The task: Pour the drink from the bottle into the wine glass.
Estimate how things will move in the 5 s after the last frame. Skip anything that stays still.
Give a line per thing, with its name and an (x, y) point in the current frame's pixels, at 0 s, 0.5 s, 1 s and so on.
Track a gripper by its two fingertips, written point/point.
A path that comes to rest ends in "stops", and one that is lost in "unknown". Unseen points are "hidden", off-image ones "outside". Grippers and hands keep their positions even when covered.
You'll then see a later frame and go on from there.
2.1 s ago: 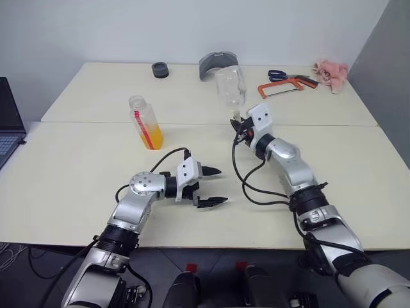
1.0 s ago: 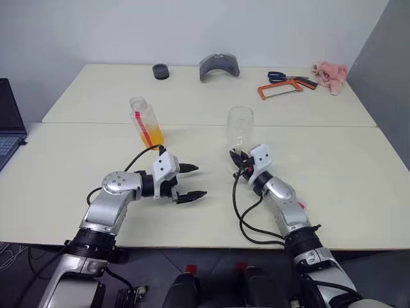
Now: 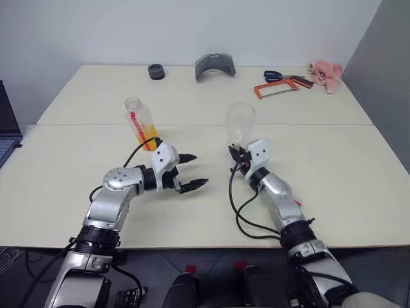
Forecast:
clear wine glass: (239, 133) (233, 131) (233, 132) (231, 132) (223, 131) (214, 130) (212, 131) (212, 131) (213, 131) (215, 131) (217, 131)
left gripper: (197, 157)/(209, 180) (192, 154)/(205, 176) (189, 154)/(203, 174) (179, 153)/(195, 172) (167, 143)/(185, 163) (156, 133)/(176, 154) (155, 127)/(176, 150) (157, 127)/(178, 149) (149, 139)/(170, 156) (131, 144)/(155, 154) (128, 125)/(153, 133)
right gripper: (228, 146)/(237, 145) (224, 144)/(233, 143) (224, 143)/(233, 143) (222, 141)/(232, 142) (213, 142)/(224, 141) (203, 142)/(217, 139) (199, 146)/(216, 134) (207, 157)/(222, 139) (221, 176)/(235, 154) (222, 185)/(238, 159) (217, 184)/(232, 156)

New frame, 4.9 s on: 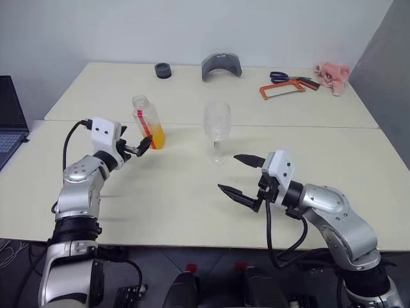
clear bottle with red stripe: (149, 123) (149, 123) (152, 122) (164, 111) (179, 89) (187, 89) (191, 83) (193, 80) (194, 78) stops
left gripper: (127, 126)/(152, 135) (132, 122)/(156, 130) (139, 121)/(161, 128) (153, 110)/(170, 118) (173, 83)/(182, 99) (183, 80)/(185, 100) (187, 73)/(188, 96) (189, 69)/(189, 93) (190, 67)/(189, 91) (192, 65)/(190, 90) (193, 65)/(191, 89)
right gripper: (218, 184)/(233, 157) (216, 183)/(231, 154) (216, 182)/(232, 154) (219, 172)/(236, 145) (226, 154)/(247, 128) (244, 152)/(263, 125) (250, 153)/(268, 125) (251, 153)/(268, 125) (251, 151)/(268, 122) stops

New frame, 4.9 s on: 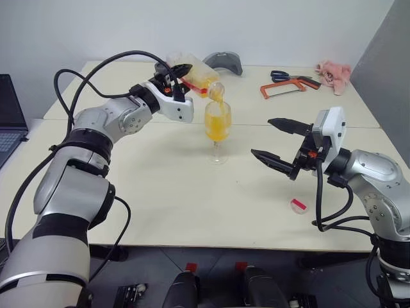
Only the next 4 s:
clear bottle with red stripe: (196, 77) (197, 77) (197, 76) (188, 71) (164, 88) (149, 113) (142, 123) stops
left gripper: (193, 65)/(191, 89) (193, 66)/(192, 90) (194, 65)/(193, 89) (180, 65)/(192, 82) (153, 86)/(171, 95) (137, 115)/(156, 118) (131, 130)/(154, 134) (129, 139)/(155, 145) (124, 145)/(152, 152)
right gripper: (250, 150)/(268, 121) (249, 151)/(266, 123) (250, 151)/(266, 122) (242, 149)/(259, 118) (223, 150)/(242, 123) (205, 150)/(226, 127) (200, 155)/(221, 133) (219, 167)/(240, 149) (237, 171)/(261, 160)

